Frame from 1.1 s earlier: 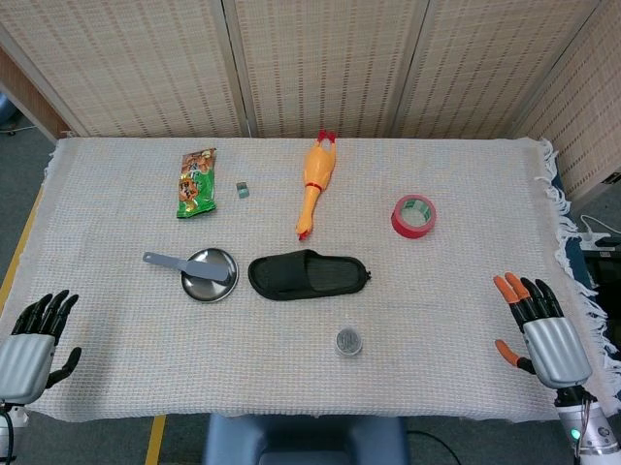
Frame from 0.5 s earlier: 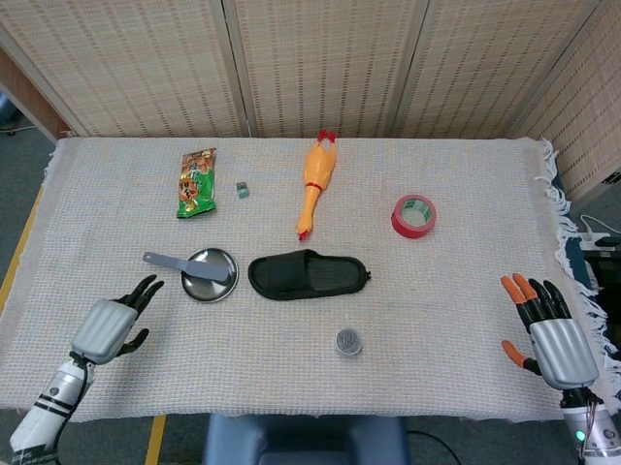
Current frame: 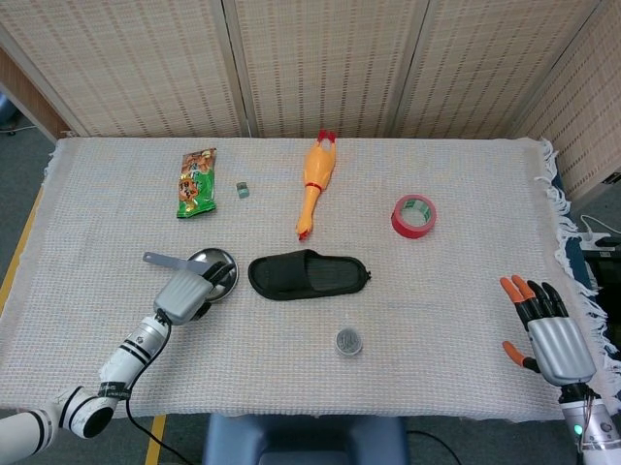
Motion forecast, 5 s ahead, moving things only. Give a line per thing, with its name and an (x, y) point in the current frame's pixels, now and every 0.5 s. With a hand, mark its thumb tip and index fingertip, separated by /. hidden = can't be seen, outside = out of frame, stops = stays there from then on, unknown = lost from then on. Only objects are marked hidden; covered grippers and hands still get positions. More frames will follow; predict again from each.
grey shoe brush: (186, 266) (186, 266) (186, 266) (187, 266) (186, 267) (192, 268) (214, 263) (230, 260) (234, 260) (255, 263) (260, 263)
left robot hand: (210, 303)/(233, 264) (206, 289)/(227, 259) (205, 279)/(220, 258) (205, 277)/(217, 258) (205, 277)/(217, 258) (209, 278)/(222, 258) (233, 277)/(244, 252) (248, 273)/(261, 246) (253, 273)/(265, 246) (272, 276)/(286, 250) (278, 276)/(291, 252)
right robot hand: (505, 343)/(502, 279) (502, 346)/(498, 282) (501, 349)/(497, 284) (501, 349)/(496, 285) (501, 350)/(495, 286) (487, 339)/(477, 277) (422, 292)/(398, 266) (380, 290)/(358, 271) (377, 294)/(350, 271) (370, 293)/(344, 272) (368, 294)/(343, 274)

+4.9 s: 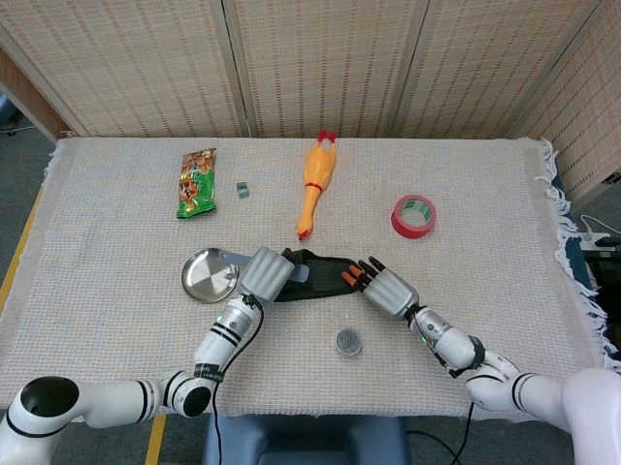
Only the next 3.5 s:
grey shoe brush: (265, 265) (252, 259) (270, 268) (253, 259) (223, 261) (177, 267) (176, 275) (188, 271)
left robot hand: (282, 278)/(295, 255) (270, 273)/(284, 248) (288, 281)/(302, 260) (271, 273)/(285, 252) (246, 273)/(258, 253) (208, 278)/(214, 256) (209, 288)/(217, 273) (223, 283)/(230, 258)
right robot hand: (368, 294)/(343, 274) (369, 294)/(344, 273) (370, 293)/(345, 274) (374, 292)/(348, 271) (382, 287)/(353, 259) (398, 279)/(366, 239) (399, 278)/(367, 236) (401, 277)/(370, 236)

